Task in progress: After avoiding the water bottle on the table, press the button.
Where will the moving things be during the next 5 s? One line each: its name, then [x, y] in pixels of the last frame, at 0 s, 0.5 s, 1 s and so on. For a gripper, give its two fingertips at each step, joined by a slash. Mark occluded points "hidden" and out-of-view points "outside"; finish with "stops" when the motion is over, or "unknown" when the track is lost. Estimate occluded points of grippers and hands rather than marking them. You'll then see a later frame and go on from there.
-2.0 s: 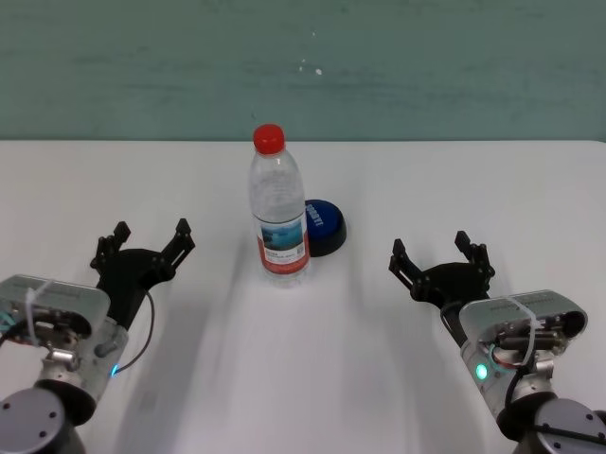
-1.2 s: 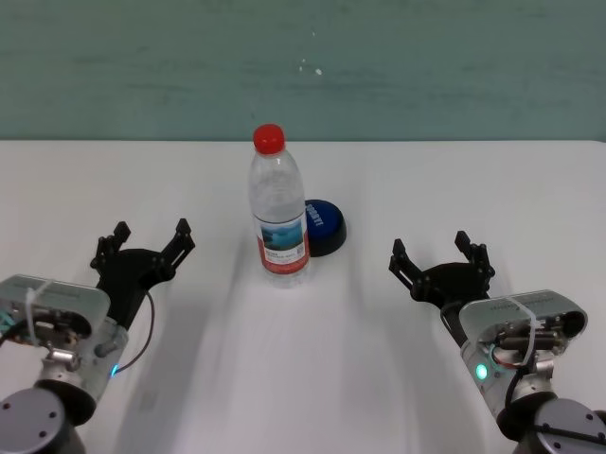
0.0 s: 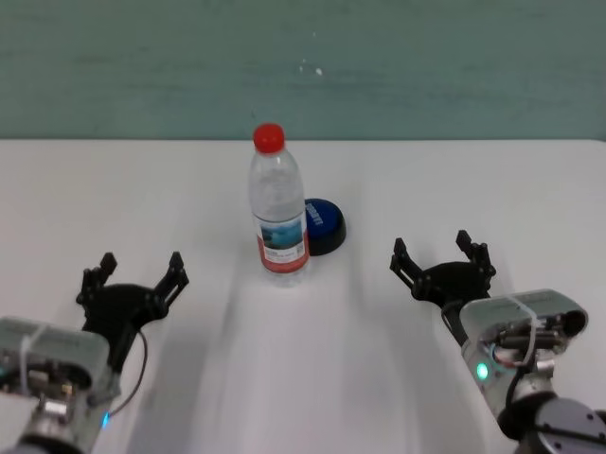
robot's left gripper: [99, 248]/[166, 259] [129, 272]/[195, 290] [154, 278]/[216, 305] [152, 261]/[211, 293] [157, 245]/[213, 278] [160, 240]/[215, 274] [158, 239]/[214, 274] [148, 240]/[204, 279] [100, 240]/[156, 279] [64, 219]/[119, 257] [69, 178]/[121, 217]

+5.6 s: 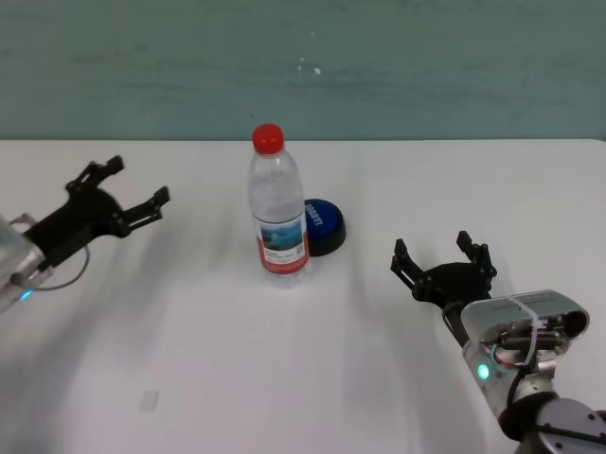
robot's left gripper: [112, 144]/[158, 182] [153, 137]/[195, 177] [179, 140]/[218, 181] [185, 143]/[223, 183] [173, 147]/[214, 187] [140, 149]/[188, 186] [117, 156]/[173, 189] [129, 183]/[189, 212] [168, 218]/[227, 246] [194, 243]/[252, 271] [196, 255]/[256, 284]

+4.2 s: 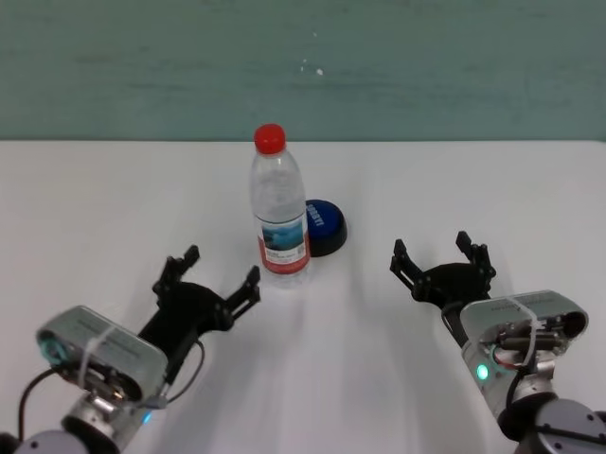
robot's left gripper: [184, 233]/[242, 261] [199, 250]/[257, 279] [189, 259]/[249, 288] [177, 264]/[239, 292] [162, 270]/[226, 298] [127, 268]/[195, 294] [108, 268]/[176, 292] [106, 267]/[174, 291] [106, 268]/[174, 291] [109, 266]/[177, 290] [125, 256]/[192, 284]

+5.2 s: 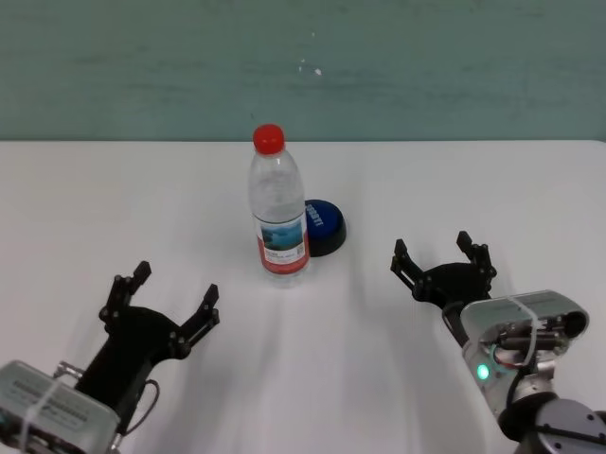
robot's right gripper: [398, 237]/[457, 230] [398, 237]/[457, 230] [397, 236]/[456, 229] [399, 240]/[458, 229] [405, 251]/[463, 232] [401, 270]/[455, 243] [395, 289]/[447, 259] [392, 294]/[445, 264] [389, 291]/[442, 261] [387, 278]/[440, 250] [383, 272]/[435, 246]

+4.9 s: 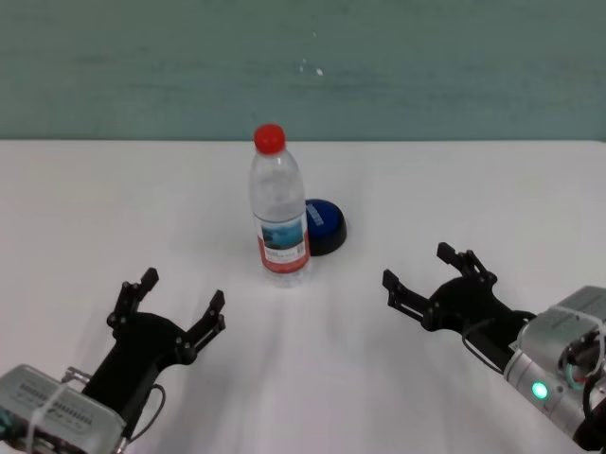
robot's right gripper: [384, 272]/[435, 246] [383, 273]/[434, 246] [383, 269]/[435, 241] [387, 239]/[438, 214] [386, 207]/[436, 183] [373, 197]/[419, 172] [366, 196]/[409, 170] [364, 199]/[406, 172] [360, 197]/[403, 171] [347, 192]/[390, 168] [333, 191]/[375, 167]

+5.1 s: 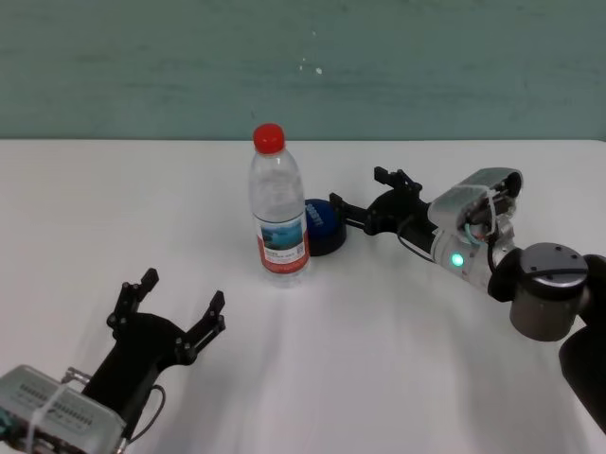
robot's right gripper: [331, 191]/[373, 167] [326, 193]/[369, 169] [324, 194]/[365, 171] [319, 198]/[361, 176] [318, 207]/[359, 185] [320, 204]/[361, 183] [322, 184]/[365, 162] [341, 171]/[386, 149] [376, 170]/[424, 150] [403, 182]/[453, 162] [413, 197]/[466, 180]

